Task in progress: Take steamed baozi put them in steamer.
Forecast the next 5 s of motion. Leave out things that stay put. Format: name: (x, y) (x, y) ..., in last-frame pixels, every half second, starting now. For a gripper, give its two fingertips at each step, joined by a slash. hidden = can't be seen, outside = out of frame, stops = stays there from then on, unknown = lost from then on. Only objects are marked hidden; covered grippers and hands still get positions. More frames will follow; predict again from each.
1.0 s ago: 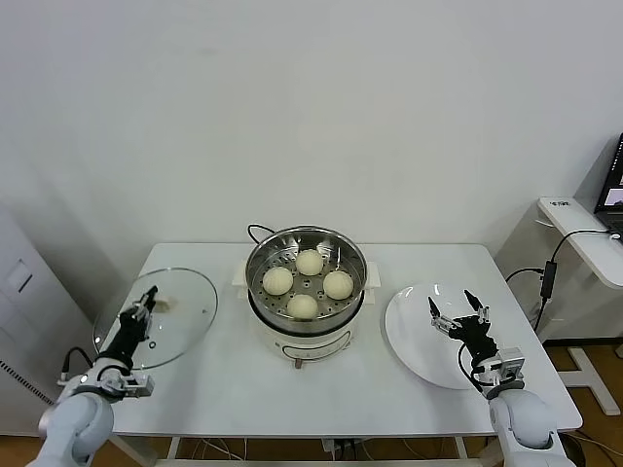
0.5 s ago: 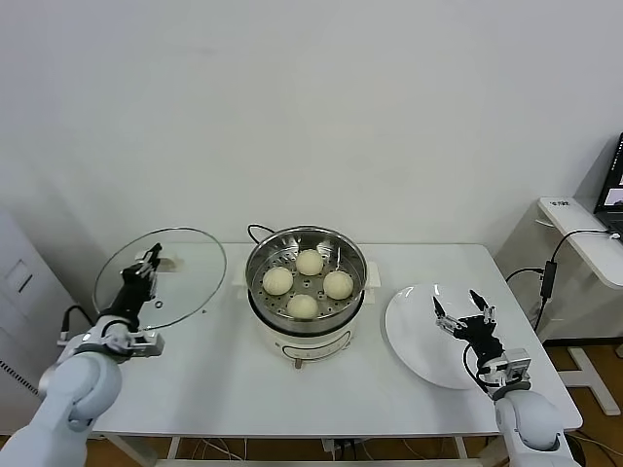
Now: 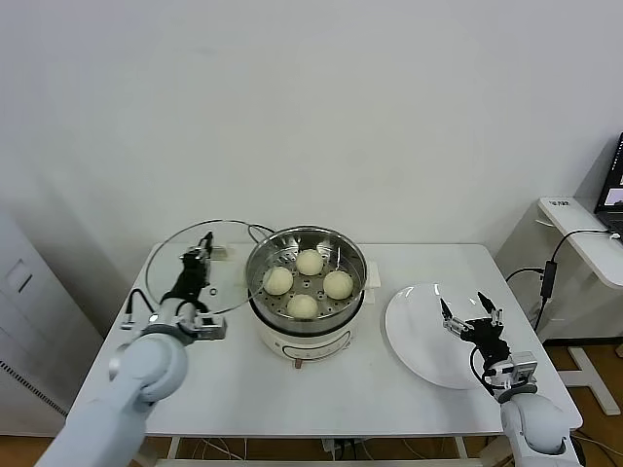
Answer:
glass lid with white handle: (210, 267) (238, 265) (263, 263) (284, 263) (298, 266) (305, 269) stops
robot's left gripper: (205, 236)/(205, 238) (239, 232)/(240, 234) (258, 229)/(258, 231) (280, 230)/(281, 232) (297, 234)/(297, 236) (303, 237)/(303, 239) (304, 239)/(305, 241) (303, 242)/(303, 245) (299, 241)/(302, 258) (292, 222)/(320, 255) (201, 236)/(239, 249)

